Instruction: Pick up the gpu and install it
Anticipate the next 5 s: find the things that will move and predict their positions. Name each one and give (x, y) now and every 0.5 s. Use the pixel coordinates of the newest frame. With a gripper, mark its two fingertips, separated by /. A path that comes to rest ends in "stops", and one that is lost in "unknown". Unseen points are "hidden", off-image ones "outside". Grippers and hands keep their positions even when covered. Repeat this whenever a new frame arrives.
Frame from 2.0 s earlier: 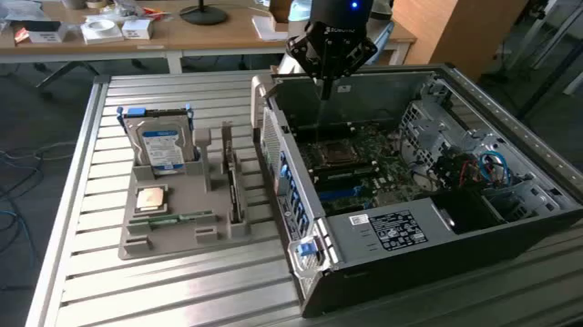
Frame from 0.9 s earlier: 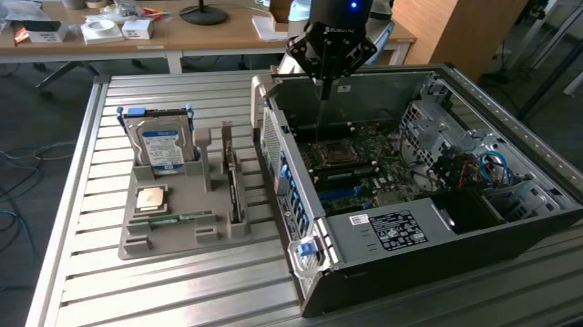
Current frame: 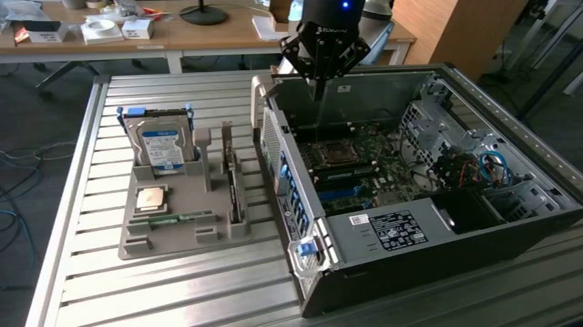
gripper: (314, 97)/(314, 97) (307, 98)/(307, 98) (301, 98)/(300, 98) (294, 99)/(293, 99) (286, 100)/(285, 100) (278, 100)/(277, 100) (269, 101)/(268, 101) (259, 102)/(259, 102) (251, 103)/(250, 103) (241, 104)/(240, 104) (235, 104)/(234, 104)

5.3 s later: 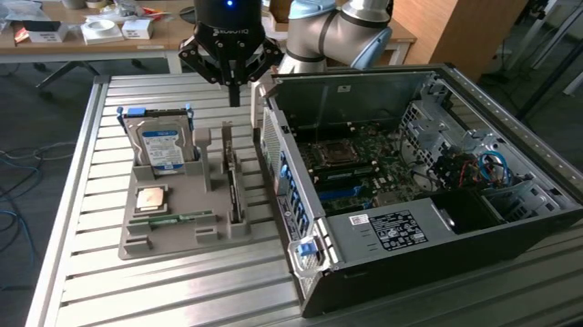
gripper: (235, 104)/(234, 104) (235, 104)/(234, 104) (235, 105)/(234, 105) (234, 107)/(234, 107) (233, 111)/(232, 111) (231, 114)/(231, 114) (230, 115)/(229, 115) (227, 116)/(227, 116) stops

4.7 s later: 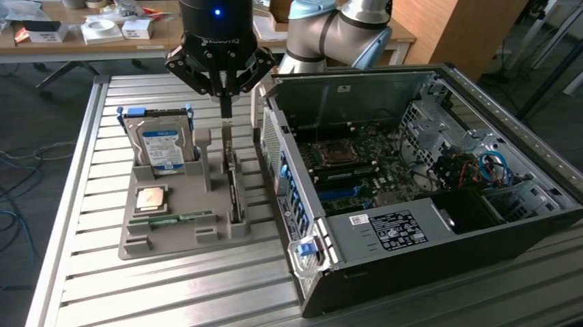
gripper: (227, 116)/(226, 116) (232, 115)/(222, 116) (240, 114)/(213, 116) (242, 114)/(211, 116) (242, 115)/(211, 117) (242, 118)/(211, 120) (242, 121)/(212, 123) (243, 124)/(212, 126) (243, 127)/(213, 130) (243, 131)/(213, 133) (243, 134)/(213, 136)

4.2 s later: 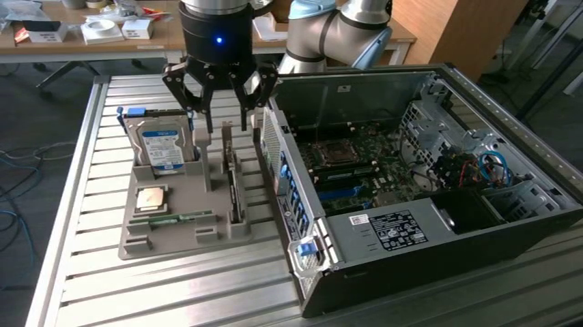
gripper: (243, 129)/(213, 131) (243, 132)/(213, 134) (243, 134)/(213, 137) (243, 138)/(214, 140) (243, 141)/(214, 143) (243, 145)/(215, 147) (243, 149)/(215, 151) (243, 153)/(215, 155) (243, 156)/(216, 158) (243, 159)/(216, 161) (243, 161)/(216, 163)

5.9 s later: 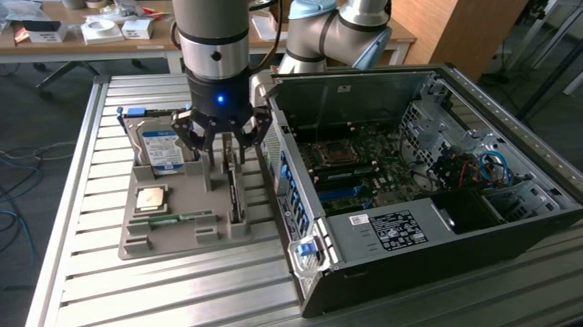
gripper: (242, 162)/(215, 164) (242, 163)/(215, 165) (242, 164)/(215, 167) (242, 164)/(215, 167) (242, 166)/(216, 168) (243, 169)/(216, 171) (243, 172)/(216, 175) stops

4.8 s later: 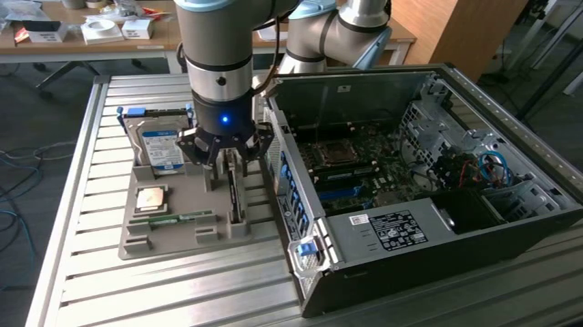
gripper: (245, 174)/(219, 177) (245, 176)/(219, 179) (245, 179)/(219, 182) (245, 181)/(219, 184) stops

